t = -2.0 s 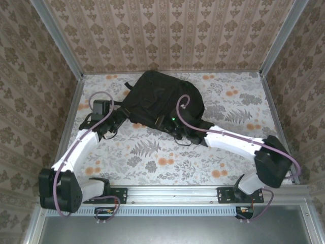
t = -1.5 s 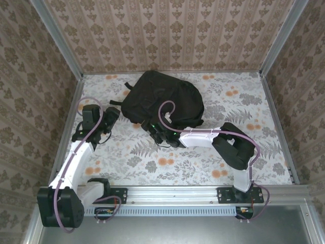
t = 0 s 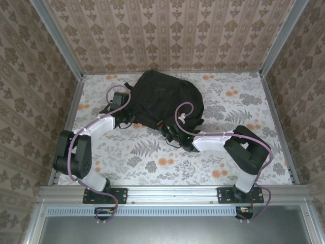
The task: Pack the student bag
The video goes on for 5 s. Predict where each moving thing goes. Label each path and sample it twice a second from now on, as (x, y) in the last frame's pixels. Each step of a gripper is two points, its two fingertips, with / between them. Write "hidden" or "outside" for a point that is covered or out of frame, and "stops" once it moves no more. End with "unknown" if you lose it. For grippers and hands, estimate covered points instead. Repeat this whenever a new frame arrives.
black backpack: (164, 103) (163, 103) (162, 102) (161, 102) (163, 101) (170, 99) (170, 101) stops
robot's left gripper: (135, 115)/(138, 110) (134, 110)/(134, 110) (131, 109)/(131, 109) (129, 109)/(129, 109) (130, 108)/(130, 108) (135, 92)/(140, 89) (143, 119)/(148, 114) (154, 128)/(157, 125) (156, 125)/(159, 122) (159, 124)/(161, 121) (160, 119)/(160, 119)
robot's right gripper: (160, 125)/(160, 125) (163, 123)/(163, 123) (167, 124)/(167, 124) (180, 123)/(180, 123) (191, 122)/(191, 122) (184, 131)/(184, 131) (177, 134)/(177, 134) (173, 134)/(173, 134) (174, 135)/(174, 135) (173, 134)/(174, 134) (178, 134)/(178, 134)

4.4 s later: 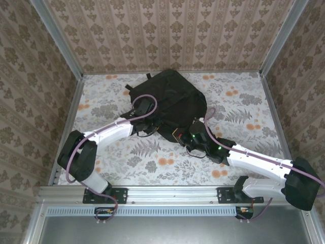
robot's left gripper: (158, 126)/(161, 123) (160, 119)/(160, 119) (158, 129)/(164, 123) (162, 126)/(166, 122) (165, 124)/(165, 124) (159, 126)/(159, 126) stops
robot's right gripper: (173, 134)/(174, 134) (176, 135)/(176, 135) (183, 135)/(183, 135) (183, 135)/(183, 135) (184, 135)/(184, 135) (185, 129)/(186, 130) (174, 121)/(181, 123) (172, 125)/(179, 125) (173, 124)/(180, 124) (172, 125)/(178, 125) (174, 125)/(175, 125)

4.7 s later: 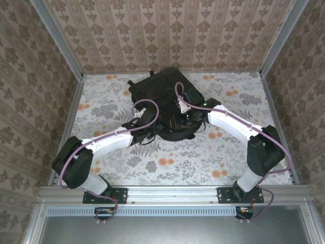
black backpack: (169, 103) (169, 103) (169, 103) (168, 104) (167, 105) (166, 106) (164, 106) (163, 107) (160, 107) (157, 107) (156, 107)
robot's left gripper: (159, 126)/(159, 126) (158, 126)/(158, 125) (158, 124)/(158, 124) (157, 122)/(157, 122) (155, 123)/(155, 123) (150, 128)/(150, 128) (146, 127)/(147, 127) (142, 126)/(142, 126) (127, 120)/(131, 117) (121, 133)/(127, 127) (131, 134)/(135, 130)
robot's right gripper: (172, 125)/(177, 125) (174, 125)/(175, 125) (179, 127)/(180, 127) (181, 127)/(181, 127) (175, 133)/(175, 133) (175, 126)/(175, 126) (181, 128)/(181, 128) (184, 131)/(184, 131) (155, 136)/(156, 136) (141, 130)/(141, 131) (145, 133)/(145, 133)

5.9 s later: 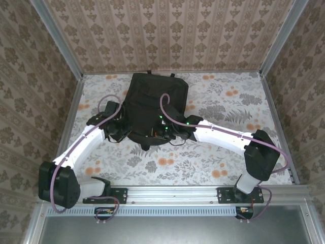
robot's left gripper: (128, 132)/(129, 131) (125, 132)/(125, 132) (121, 127)/(122, 126) (117, 126)/(124, 120) (131, 138)/(138, 131) (135, 136)/(135, 136) (133, 135)/(133, 135) (133, 135)/(133, 135) (132, 135)/(132, 135) (132, 135)/(132, 135) (135, 137)/(135, 137)
robot's right gripper: (154, 133)/(154, 133) (169, 126)/(170, 126) (164, 132)/(164, 132) (155, 138)/(155, 138) (154, 136)/(154, 136) (157, 133)/(158, 133) (167, 132)/(167, 132) (171, 131)/(171, 131) (180, 124)/(180, 124) (183, 120)/(183, 120) (187, 116)/(188, 116)

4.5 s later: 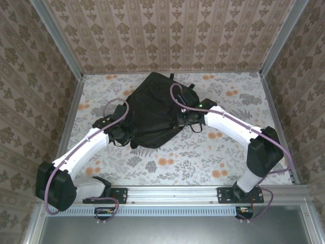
black backpack: (159, 110) (159, 111) (171, 110) (181, 110) stops
robot's left gripper: (132, 135)/(132, 135) (135, 137)/(135, 137) (158, 141)/(158, 140) (182, 136)/(187, 135) (152, 114)/(169, 116) (94, 121)/(112, 118) (90, 121)/(107, 117) (96, 116)/(114, 114) stops
robot's right gripper: (182, 120)/(183, 120) (187, 116)/(188, 116) (196, 110)/(209, 111) (212, 109)/(225, 112) (211, 108)/(231, 111) (210, 118)/(230, 114) (225, 120)/(243, 121) (219, 109)/(237, 110) stops

